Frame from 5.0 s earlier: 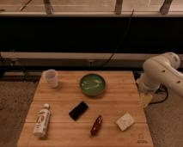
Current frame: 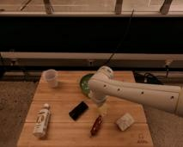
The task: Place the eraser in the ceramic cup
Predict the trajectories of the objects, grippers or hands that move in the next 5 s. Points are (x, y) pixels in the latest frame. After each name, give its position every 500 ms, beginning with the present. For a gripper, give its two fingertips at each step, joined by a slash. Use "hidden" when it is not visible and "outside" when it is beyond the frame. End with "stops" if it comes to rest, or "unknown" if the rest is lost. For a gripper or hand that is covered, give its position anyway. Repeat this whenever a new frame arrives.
robot's right gripper: (102, 116)/(90, 99) (99, 117)/(86, 101) (96, 118)/(82, 103) (94, 118)/(80, 105) (93, 119)/(79, 105) (91, 118)/(77, 106) (90, 118)/(76, 105) (89, 117)/(76, 105) stops

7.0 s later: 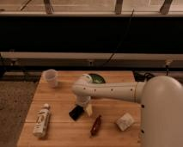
black rectangular eraser: (79, 111) (77, 107) (75, 103) (74, 99) (72, 94) (71, 90) (69, 86) (68, 84) (66, 82) (65, 80) (63, 78)
robot's right gripper: (88, 115)/(76, 106) (83, 112)/(79, 109) (81, 107)/(80, 106) (80, 98)/(79, 98) (77, 93)/(76, 93) (75, 90)/(74, 90) (73, 86)/(72, 85) (72, 82)/(71, 82) (71, 80)/(70, 80) (69, 78)/(68, 77) (66, 74)/(66, 74)

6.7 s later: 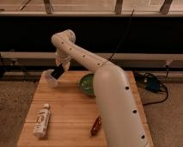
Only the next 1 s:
black rectangular eraser: (59, 71) (56, 70) (53, 70)
robot's right gripper: (63, 70)/(62, 69) (62, 70)/(61, 69) (58, 68)/(57, 68)

